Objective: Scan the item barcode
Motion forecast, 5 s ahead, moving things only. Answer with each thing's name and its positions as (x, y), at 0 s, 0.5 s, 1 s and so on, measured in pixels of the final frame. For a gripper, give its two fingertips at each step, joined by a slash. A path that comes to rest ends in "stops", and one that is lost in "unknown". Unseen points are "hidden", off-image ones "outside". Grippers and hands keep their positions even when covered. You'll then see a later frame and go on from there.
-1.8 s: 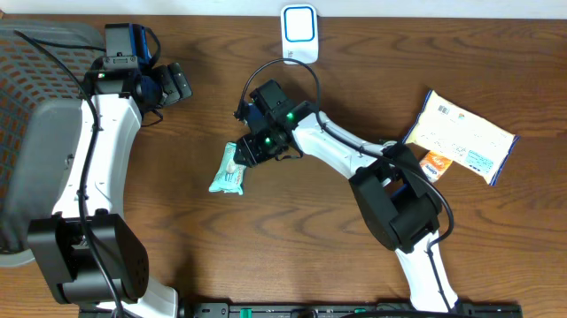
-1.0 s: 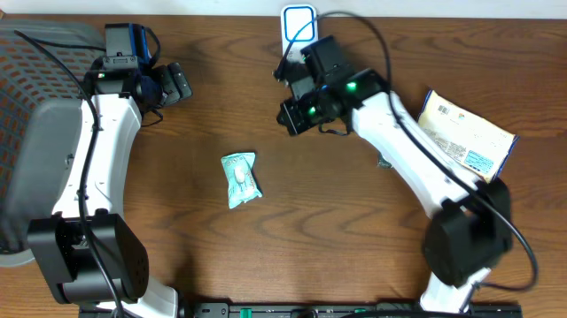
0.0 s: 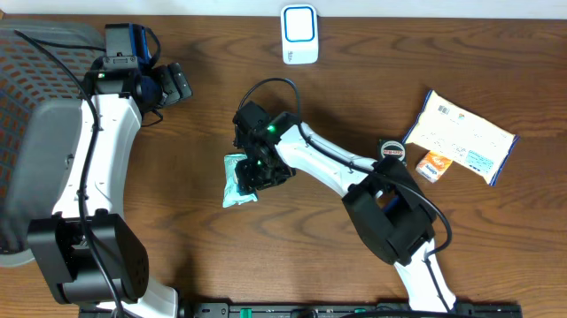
teal wipes packet: (239, 180) (242, 178) hidden (304, 141) (304, 141) (306, 142) (300, 146) (272, 160) (285, 163) (290, 163) (290, 163)
robot's right gripper: (242, 193)/(259, 187) (246, 189)/(246, 189) (293, 158)/(293, 158) (327, 151)/(328, 151) (302, 158)/(316, 143) (311, 155)/(321, 143) (315, 157)/(315, 157) (264, 164)/(265, 164) (285, 164)/(292, 163) (309, 148)/(325, 146) (287, 160)/(287, 160)

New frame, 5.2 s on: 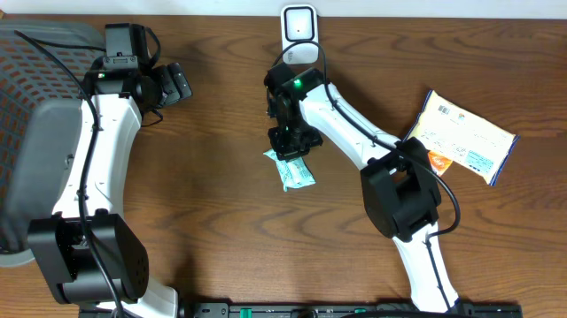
teal wipes packet: (290, 163) (290, 163) (290, 163) (296, 159) (299, 156) (299, 156) (295, 158) (285, 162) (288, 152) (310, 108) (336, 93)
robot's right gripper: (288, 159)/(288, 159) (289, 163)/(294, 162) (271, 171)/(271, 171) (307, 176)/(307, 176) (310, 163)/(311, 163) (318, 128)/(342, 126) (303, 148)/(322, 147) (299, 157)/(299, 157) (299, 154)/(299, 154) (329, 102)/(329, 102) (360, 91)/(360, 91)

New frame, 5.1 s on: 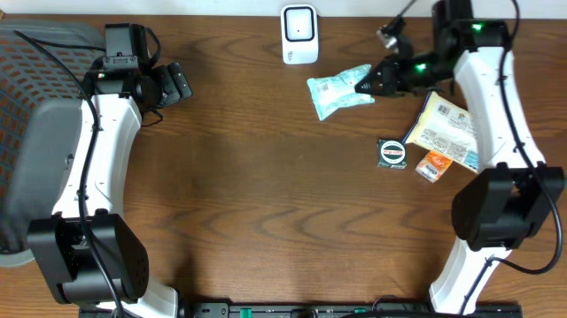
teal wipes packet: (340, 91) hidden hidden (307, 25) (313, 37) (331, 69) (377, 123) (407, 151) stops
robot's right gripper: (357, 87)/(357, 87) (331, 39)/(331, 39) outside (316, 3)/(316, 3) (314, 23)/(314, 23) (355, 67)/(355, 67) (410, 124)/(410, 124) (410, 126)/(427, 128) (377, 104)/(397, 103) (386, 116)/(419, 109) (380, 122)/(426, 114)

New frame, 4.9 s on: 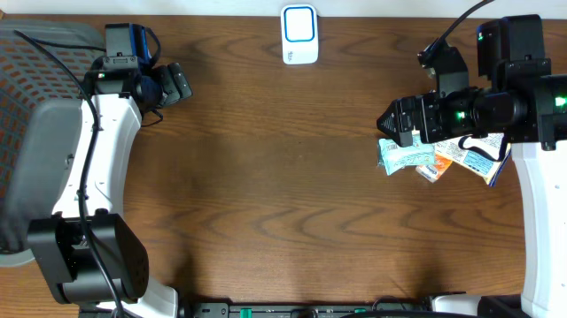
robot's left gripper: (138, 103)/(178, 85) (138, 103)/(178, 85) (138, 103)/(178, 85) (138, 103)/(178, 85) (138, 103)/(178, 85) (138, 103)/(178, 85) (138, 103)/(178, 85) (138, 103)/(178, 85) (138, 103)/(179, 85) (133, 85)/(181, 70) (140, 143)/(189, 139)
robot's right gripper: (380, 122)/(426, 114) (389, 120)/(438, 116) (416, 98)/(471, 99) (429, 90)/(489, 87) (430, 141)/(489, 137) (416, 165)/(469, 160) (401, 182)/(450, 177) stops

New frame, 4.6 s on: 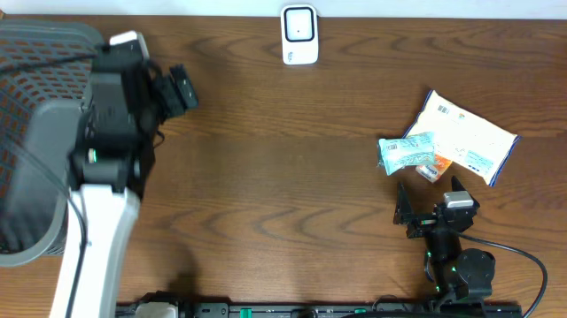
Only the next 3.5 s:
robot's left gripper: (131, 87)/(180, 73) (140, 150)/(190, 149) (147, 173)/(195, 174) (148, 180)/(196, 182) stops

